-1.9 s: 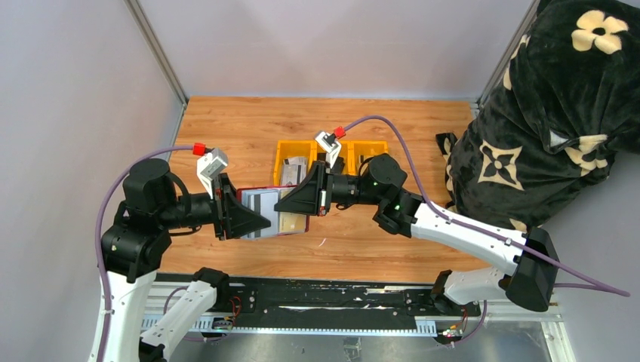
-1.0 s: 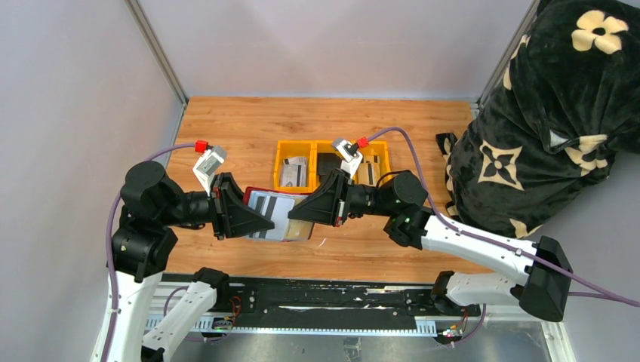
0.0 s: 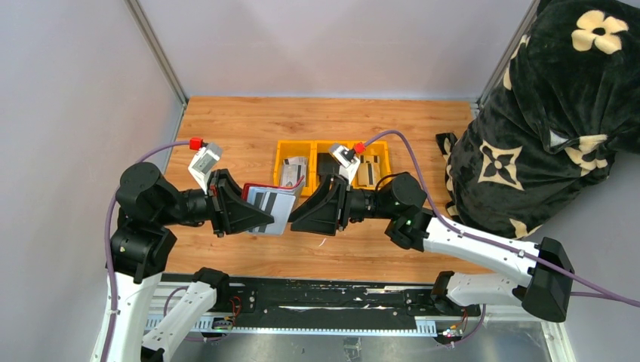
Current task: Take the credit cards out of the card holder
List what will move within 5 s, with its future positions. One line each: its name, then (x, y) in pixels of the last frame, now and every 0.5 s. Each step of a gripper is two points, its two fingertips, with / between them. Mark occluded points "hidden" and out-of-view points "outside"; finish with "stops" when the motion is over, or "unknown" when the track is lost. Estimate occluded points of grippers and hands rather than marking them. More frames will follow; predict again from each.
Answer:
red card holder: (272, 208) (273, 210) (279, 213) (286, 216) (284, 214) (285, 213) (286, 213) (286, 216) (285, 220) (285, 225) (284, 227)
white card with black stripe: (274, 213) (270, 214) (274, 216) (280, 219) (281, 217) (280, 217) (281, 217) (280, 220) (279, 224) (278, 229) (276, 231)
gold card: hidden (294, 211) (300, 214) (309, 218) (308, 214) (308, 214) (309, 215) (308, 218) (307, 223) (306, 228) (306, 233)
robot's left gripper: (274, 214)/(274, 217) (274, 213)/(274, 217) (274, 217)/(273, 224) (273, 218)/(273, 221) (274, 218)/(273, 220) (273, 216)/(273, 219) (274, 215)/(273, 218) (270, 210)/(271, 212) (266, 222)/(267, 225) (268, 228)/(268, 232) (272, 221)/(271, 236)
robot's right gripper: (290, 225)/(287, 218) (284, 222)/(281, 216) (286, 221)/(286, 221) (294, 224)/(294, 224) (295, 225)/(295, 225) (293, 222)/(293, 221) (296, 220)/(296, 220) (296, 219)/(296, 219) (313, 209)/(320, 184) (309, 225)/(310, 194) (300, 229)/(300, 228)

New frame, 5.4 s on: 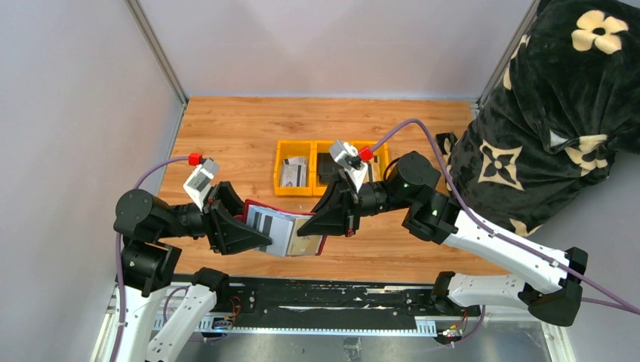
red card holder: (283, 229) (280, 231) (277, 233) (276, 209) (272, 205) (273, 207) (272, 211) (274, 215) (279, 219) stops
white card with black stripe: (274, 232) (271, 234) (267, 237) (270, 212) (269, 211) (268, 212) (268, 216) (270, 220) (276, 223) stops
gold card: (306, 237) (303, 237) (299, 238) (298, 206) (295, 201) (296, 206) (295, 210) (297, 215) (304, 219) stops
robot's left gripper: (275, 225)/(272, 237) (271, 234)/(270, 237) (271, 235)/(270, 238) (275, 207)/(276, 209) (275, 206)/(275, 208) (274, 209)/(275, 212) (274, 210)/(274, 221) (276, 215)/(276, 221) stops
robot's right gripper: (296, 230)/(296, 230) (292, 232)/(292, 232) (288, 232)/(287, 229) (323, 202)/(324, 183) (287, 217)/(287, 206) (283, 210)/(279, 203) (274, 204)/(274, 204) (284, 208)/(284, 208) (291, 212)/(291, 212) (294, 212)/(294, 212) (298, 214)/(298, 214)

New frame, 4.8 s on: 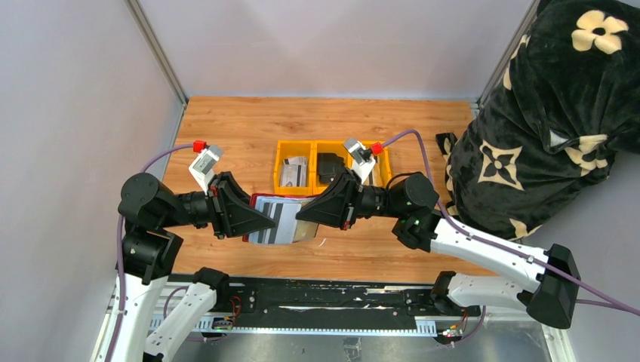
red card holder: (284, 219) (284, 219) (281, 217) (285, 217) (287, 216) (277, 206) (275, 202) (277, 204) stops
white card with black stripe: (280, 223) (282, 224) (286, 223) (292, 222) (299, 221) (323, 203) (352, 181) (351, 170) (312, 168) (294, 171) (293, 173)
gold card: (307, 220) (309, 222) hidden hidden (317, 220) (300, 204) (294, 199) (296, 203) stops
robot's left gripper: (276, 218)/(276, 221) (276, 218)/(275, 221) (275, 215)/(275, 217) (276, 213)/(275, 216) (273, 214)/(273, 216) (266, 205)/(267, 207) (258, 203)/(259, 206) (262, 207)/(263, 210) stops
robot's right gripper: (296, 213)/(296, 213) (298, 215)/(298, 215) (292, 217)/(290, 213) (298, 216)/(298, 216) (305, 218)/(305, 218) (329, 202)/(329, 202) (359, 167)/(359, 167) (359, 161)/(359, 161) (302, 159)/(302, 159) (290, 162)/(293, 162) (285, 152)/(298, 151)

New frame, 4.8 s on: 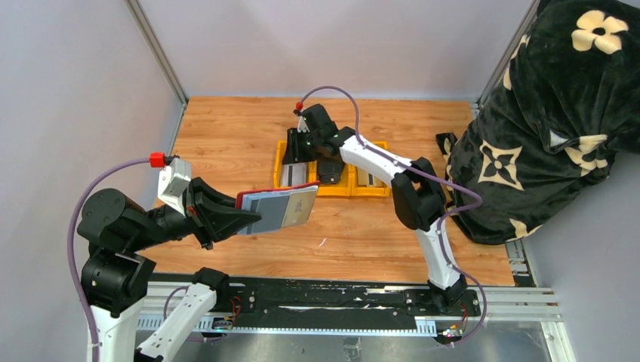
red card holder: (277, 209) (275, 202) (272, 190) (272, 199) (274, 213) (271, 242) (270, 242) (272, 235) (279, 231) (286, 230) (294, 234)
gold card: (298, 208) (299, 200) (298, 187) (291, 196) (282, 209) (274, 237) (275, 237) (275, 229) (276, 225) (277, 224) (281, 229)
robot's left gripper: (260, 209)/(261, 212) (257, 200)/(257, 203) (254, 191)/(254, 194) (255, 188)/(257, 196) (238, 189)/(254, 230) (263, 208)/(269, 240) (270, 239)/(270, 240) (268, 224)/(268, 224) (265, 211)/(268, 224) (276, 218)/(277, 234) (280, 239)/(280, 250)
robot's right gripper: (283, 161)/(292, 161) (310, 163)/(320, 151) (315, 208)/(306, 184) (301, 191)/(301, 191) (299, 196)/(299, 196) (286, 237)/(286, 237) (282, 241)/(281, 235) (288, 235)/(290, 216) (282, 217)/(282, 217) (281, 224)/(281, 224) (282, 232)/(282, 232)

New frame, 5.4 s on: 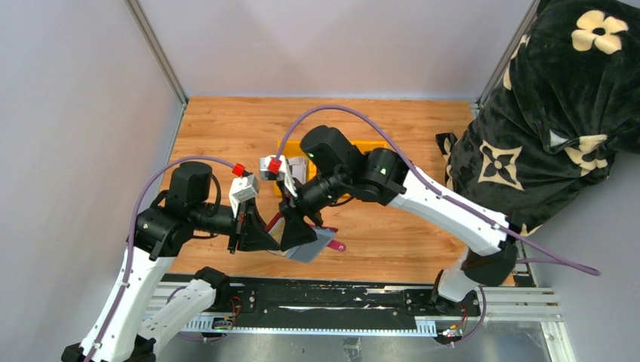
red card holder: (299, 238) (293, 231) (287, 228) (288, 234) (287, 239) (285, 232) (281, 221) (277, 215) (273, 214) (271, 213) (275, 217)
gold card: (283, 233) (276, 227) (269, 225) (269, 234) (267, 240) (267, 234) (267, 224) (265, 221) (262, 222) stops
robot's left gripper: (280, 245)/(280, 246) (278, 235)/(277, 239) (279, 238)/(278, 248) (280, 238)/(280, 242) (279, 243)/(278, 249) (277, 229)/(277, 229) (278, 221)/(278, 222) (278, 223)/(278, 224) (274, 224)/(274, 225) (270, 219)/(270, 220) (274, 226)/(274, 228)
robot's right gripper: (281, 247)/(280, 231) (308, 234)/(308, 234) (299, 227)/(299, 226) (302, 241)/(302, 240) (297, 238)/(297, 237) (313, 209)/(319, 191) (291, 222)/(295, 207) (281, 217)/(285, 205) (272, 215)/(273, 211) stops

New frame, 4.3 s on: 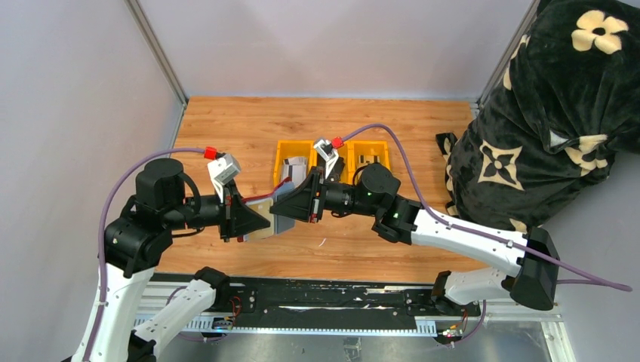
red card holder: (269, 212) (273, 215) (277, 219) (272, 220) (272, 220) (276, 218) (276, 217) (274, 218) (274, 218) (277, 217) (280, 218)
gold card: (259, 220) (262, 224) (265, 228) (261, 230) (264, 227) (270, 225) (271, 224) (270, 225) (270, 225) (274, 223) (278, 224)
robot's left gripper: (272, 221)/(272, 222) (270, 220)/(273, 225) (277, 230)/(277, 231) stops
robot's right gripper: (269, 210)/(269, 209) (265, 207)/(265, 207) (277, 218)/(276, 215) (270, 222)/(269, 217) (268, 215)/(268, 215) (283, 210)/(283, 210) (289, 211)/(289, 211) (280, 223)/(279, 216) (283, 221)/(283, 221) (286, 220)/(286, 219) (280, 223)/(280, 223)

